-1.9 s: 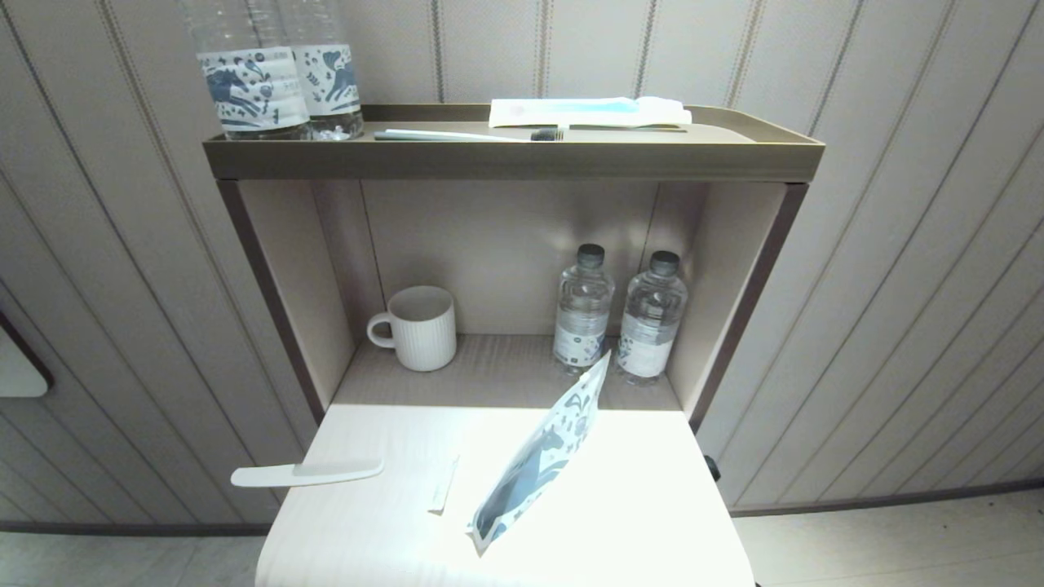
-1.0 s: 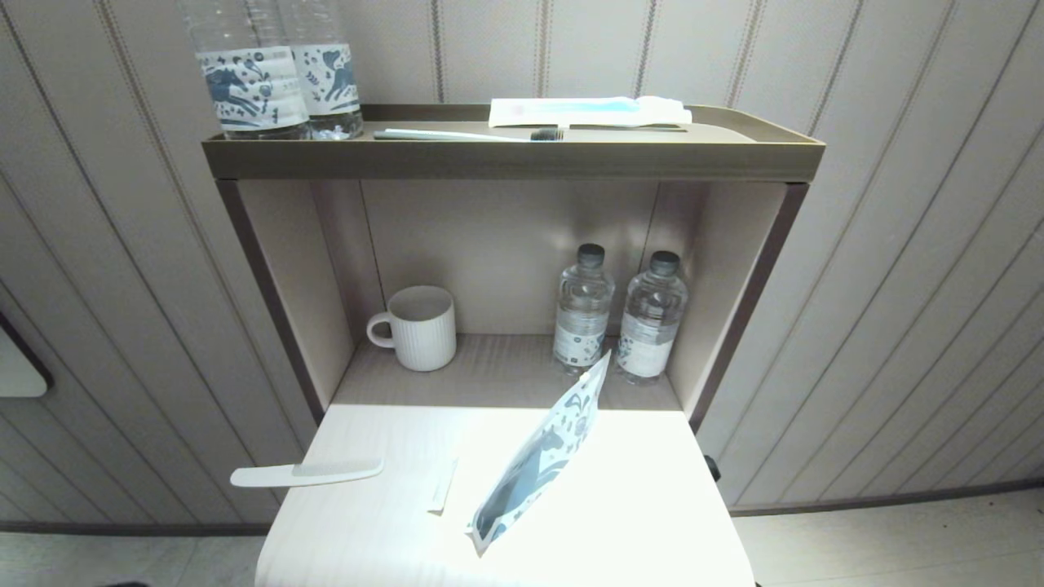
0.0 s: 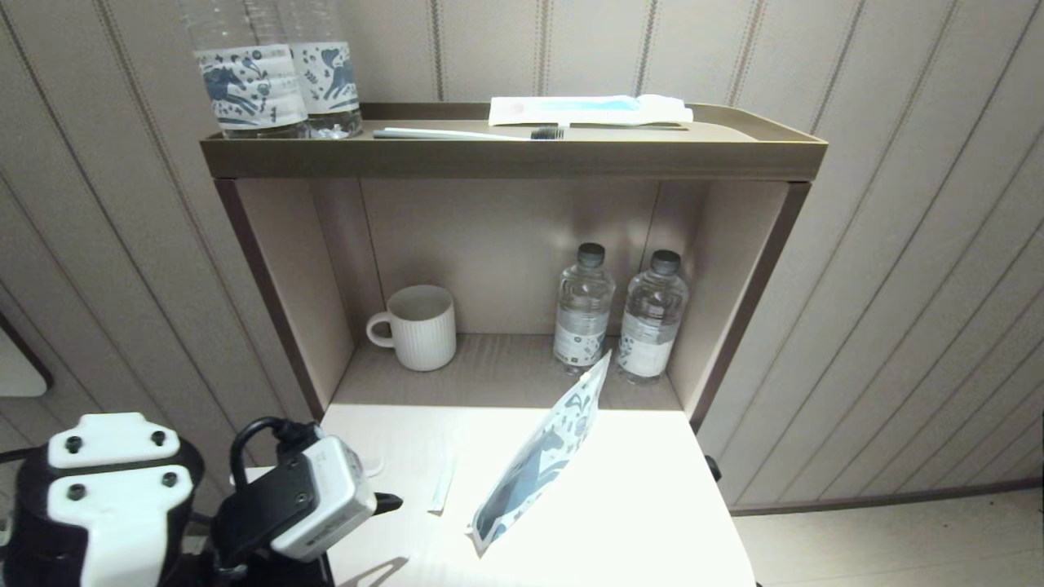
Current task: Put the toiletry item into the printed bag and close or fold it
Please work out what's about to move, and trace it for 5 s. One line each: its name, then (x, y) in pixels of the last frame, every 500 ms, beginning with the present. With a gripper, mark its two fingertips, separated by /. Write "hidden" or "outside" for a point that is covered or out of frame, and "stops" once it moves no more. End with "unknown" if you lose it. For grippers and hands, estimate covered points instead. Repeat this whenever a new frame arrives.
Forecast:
white zip pouch with blue horse print: (542, 457) (542, 457) (542, 457) (542, 457) (546, 465) (594, 463) (629, 452) (636, 440) (640, 449) (645, 488) (645, 548)
robot's left gripper: (398, 503)/outside (456, 481)/outside (484, 470)/(546, 568) (496, 464)/(558, 557) (524, 508)/(535, 524) (540, 501)/(541, 503) (528, 479)/(529, 481) (535, 467)/(537, 469) (535, 469)/(536, 472) (524, 518)/(525, 521) (504, 551)/(504, 554)
robot's right gripper: outside outside outside outside outside outside outside outside outside outside (962, 492)/(962, 488)

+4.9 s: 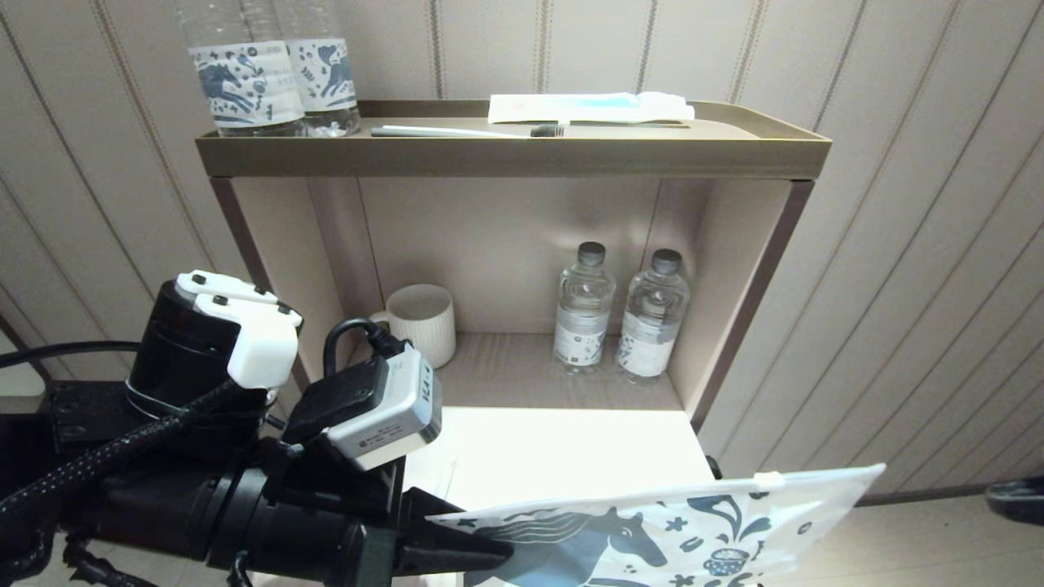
white zip pouch with blue horse print: (649, 549) (620, 535) (594, 520) (581, 512) (579, 513) stops
robot's left gripper: (506, 548)/(507, 552) (480, 557)/(480, 560) (479, 547)/(479, 550) (474, 545)/(474, 549) (471, 554)/(470, 558) stops
robot's right gripper: (977, 492)/(977, 489) (897, 518)/(870, 446) (818, 585)/(766, 459) (787, 534)/(753, 422) (744, 494)/(713, 395) (709, 497)/(668, 403) (686, 509)/(648, 412) (671, 508)/(635, 412) (664, 506)/(629, 412) (664, 513)/(628, 417) (666, 514)/(631, 419)

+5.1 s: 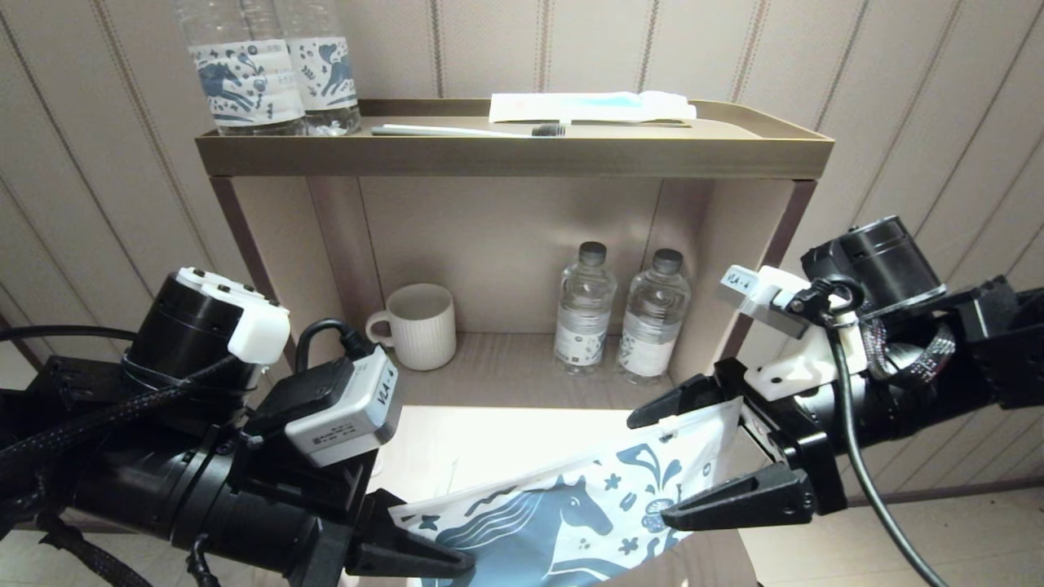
white zip pouch with blue horse print: (574, 517) (574, 517) (573, 516) (572, 517) (571, 510) (589, 481) (619, 459) (639, 458) (648, 455) (647, 447) (642, 444)
robot's left gripper: (470, 558)/(470, 561) (470, 558)/(470, 562) (469, 558)/(469, 562) (471, 568)/(471, 572) (471, 550)/outside (451, 514)/outside (351, 493)/outside (81, 522)/outside (10, 481)/outside (91, 477)/(101, 550) (138, 533)/(138, 536)
robot's right gripper: (666, 515)/(630, 420) (666, 516)/(629, 419) (657, 491)/(636, 438) (647, 466)/(646, 462) (650, 467)/(648, 463) (675, 450)/(673, 446) (703, 437)/(702, 434) (724, 436)/(722, 433) (734, 443)/(732, 439) (731, 431)/(729, 428) (726, 430)/(724, 427)

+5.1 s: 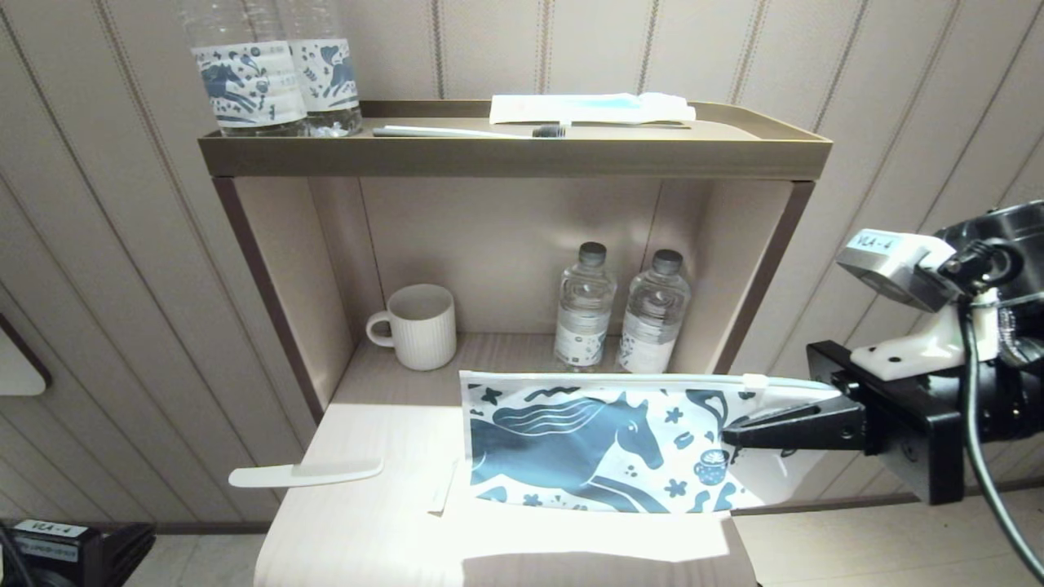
white zip pouch with blue horse print: (641, 444) (639, 445) (638, 442) (636, 443) (633, 440) (636, 441) (640, 442) (637, 462) (621, 500) (591, 524) (573, 453)
white plastic comb: (307, 474) (307, 474) (307, 474) (307, 474) (307, 474) (315, 447) (324, 408) (341, 326) (369, 282) (460, 273) (493, 287)
robot's left gripper: (147, 530)/(146, 540) (213, 486)/(206, 555) (225, 465)/(219, 555) (243, 446)/(241, 537) (254, 465)/(254, 513) (261, 489)/(261, 491) (278, 418)/(279, 420) (307, 374)/(309, 377) (326, 364)/(327, 366) (446, 353)/(448, 355) (470, 380)/(471, 382)
robot's right gripper: (725, 430)/(723, 427) (721, 433)/(719, 430) (716, 431)/(714, 429) (714, 431)/(712, 429) (710, 429)/(708, 427) (708, 430)/(707, 427) (719, 429)/(718, 426) (718, 434)/(717, 431) (680, 477)/(680, 473) (660, 507)/(660, 502) (635, 448)/(635, 444)

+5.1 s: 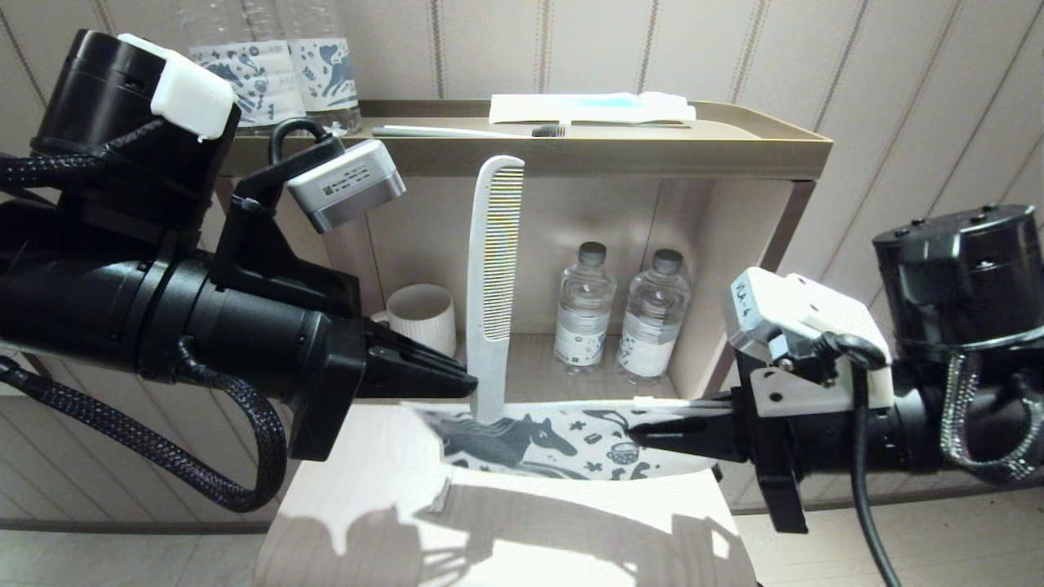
white zip pouch with blue horse print: (571, 440) (576, 434) (574, 432) (573, 427) (600, 404) (622, 371) (641, 348) (650, 335) (650, 334) (630, 368) (597, 422)
white plastic comb: (494, 289) (507, 284) (546, 313) (532, 328) (484, 361) (449, 421) (453, 446) (462, 449) (478, 481) (485, 505) (485, 510)
robot's left gripper: (470, 381)/(471, 383) (482, 371)/(483, 373) (520, 408)/(521, 410) (500, 412)/(502, 415) (457, 428)/(458, 430) (416, 477)/(417, 479) (421, 496)/(422, 498) (429, 486)/(430, 488) (428, 481)/(435, 497) (421, 452)/(446, 509) (415, 364)/(448, 452)
robot's right gripper: (633, 433)/(633, 429) (632, 424)/(633, 420) (630, 424)/(630, 420) (627, 422)/(627, 417) (641, 409)/(642, 405) (671, 370)/(672, 366) (689, 353)/(690, 349) (702, 334)/(703, 330) (704, 335)/(705, 331) (701, 341)/(702, 338) (655, 420)/(655, 417)

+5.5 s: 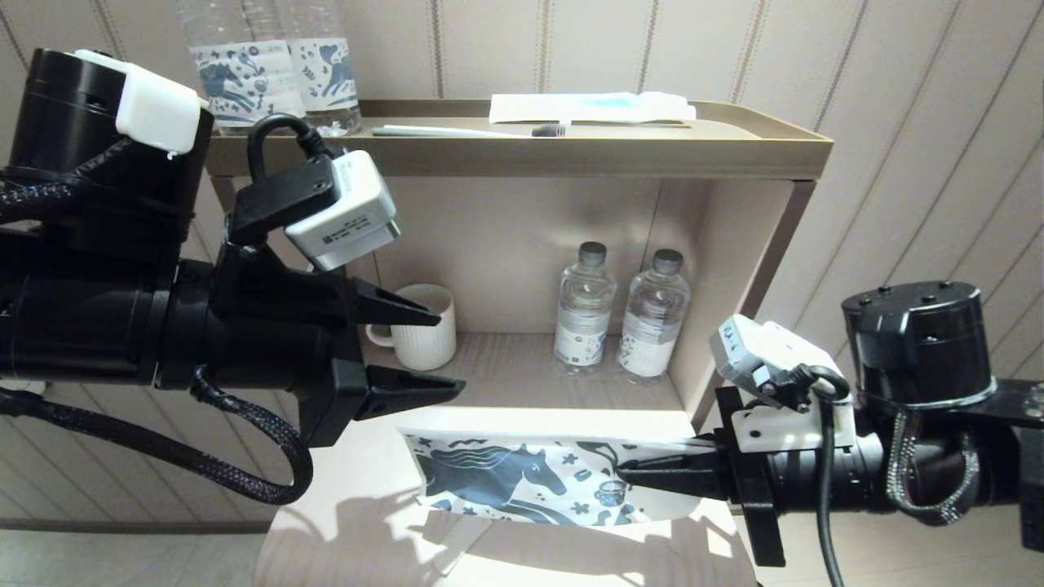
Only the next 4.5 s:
white zip pouch with blue horse print: (563, 479) (547, 488) (534, 493) (523, 494) (522, 491) (522, 491) (523, 490) (530, 485) (537, 480) (557, 482)
robot's left gripper: (437, 322)/(462, 387) (502, 388)/(503, 390) (541, 382)/(560, 430) (564, 351)/(616, 438) (554, 373)/(611, 480) (563, 380)/(625, 498) (578, 408)/(617, 484) (595, 441)/(598, 447) (571, 452)/(574, 458) (511, 442)/(514, 448)
robot's right gripper: (620, 470)/(620, 466) (608, 479)/(608, 475) (600, 480)/(601, 476) (586, 478)/(586, 474) (583, 475)/(583, 471) (582, 476)/(583, 472) (581, 475)/(582, 471) (582, 473)/(582, 469) (595, 470)/(596, 466) (622, 468)/(623, 465)

